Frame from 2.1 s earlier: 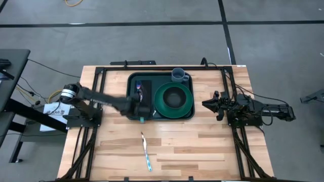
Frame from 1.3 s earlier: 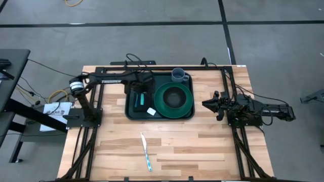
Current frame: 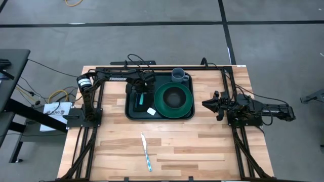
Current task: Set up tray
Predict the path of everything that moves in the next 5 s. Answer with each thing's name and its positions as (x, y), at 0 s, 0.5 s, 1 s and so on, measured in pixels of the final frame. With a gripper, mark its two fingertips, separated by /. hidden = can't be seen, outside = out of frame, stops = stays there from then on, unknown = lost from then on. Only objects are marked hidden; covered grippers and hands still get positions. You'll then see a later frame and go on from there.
robot's left gripper: (142, 93)/(144, 94) (141, 93)/(144, 94) (144, 93)/(146, 93) (155, 124)/(157, 124) (149, 148)/(151, 148) (147, 157)/(149, 156) (145, 155)/(148, 155) (146, 154)/(148, 153) (146, 157)/(148, 157) stops

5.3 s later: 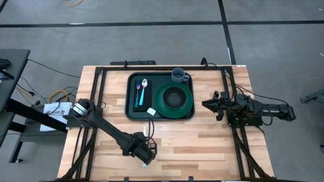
knife with light blue handle: (143, 147) (144, 116) (146, 96) (148, 94) stops
robot's left gripper: (145, 151)/(145, 151) (144, 125)/(144, 125) (144, 97)/(144, 97) (148, 95)/(148, 95) (147, 95)/(147, 95) (148, 95)/(148, 95) (145, 95)/(147, 95) (150, 90)/(152, 90) (173, 83)/(174, 84) (159, 91)/(159, 93) (139, 103)/(138, 105)

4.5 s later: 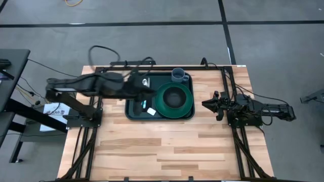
robot's left gripper: (159, 91)/(159, 93) (139, 103)/(138, 105) (115, 94)/(114, 96) (106, 95)/(105, 97) (115, 105)/(114, 107) (125, 108)/(124, 110) (127, 105)/(127, 107) (127, 108)/(127, 110) stops

